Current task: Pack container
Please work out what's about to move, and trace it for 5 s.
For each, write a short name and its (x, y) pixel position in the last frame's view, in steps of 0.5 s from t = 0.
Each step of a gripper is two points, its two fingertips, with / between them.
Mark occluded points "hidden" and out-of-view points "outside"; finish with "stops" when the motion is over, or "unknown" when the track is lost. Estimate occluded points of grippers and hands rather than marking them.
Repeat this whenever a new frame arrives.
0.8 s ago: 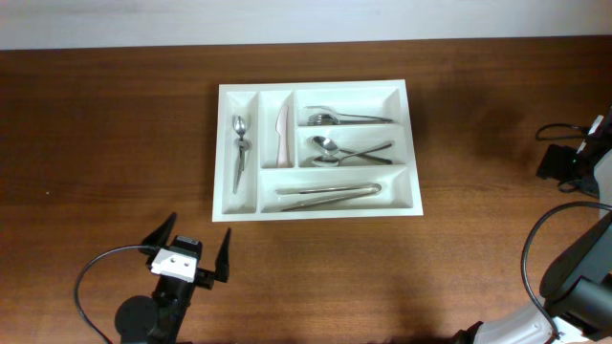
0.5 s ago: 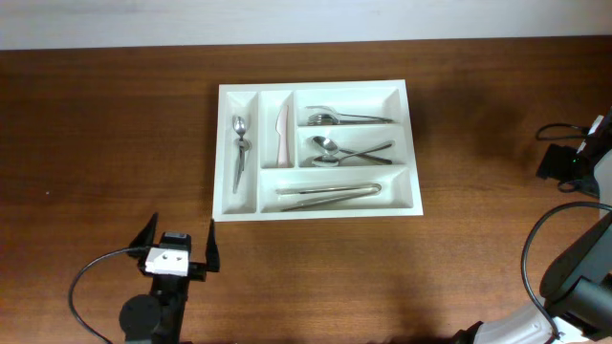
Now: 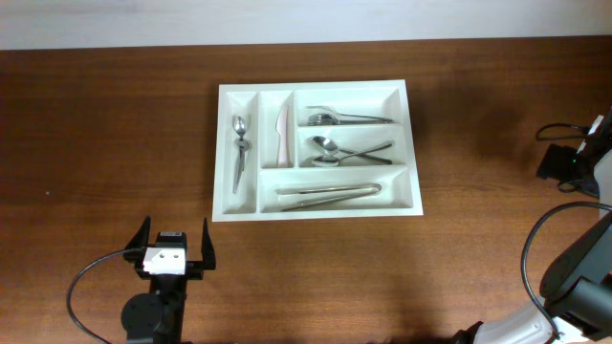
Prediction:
right gripper: outside outside outside outside outside outside (488, 183)/(561, 189) (471, 188)/(541, 191) (444, 197)/(508, 195) (426, 210)/(482, 204) (426, 210)/(482, 204)

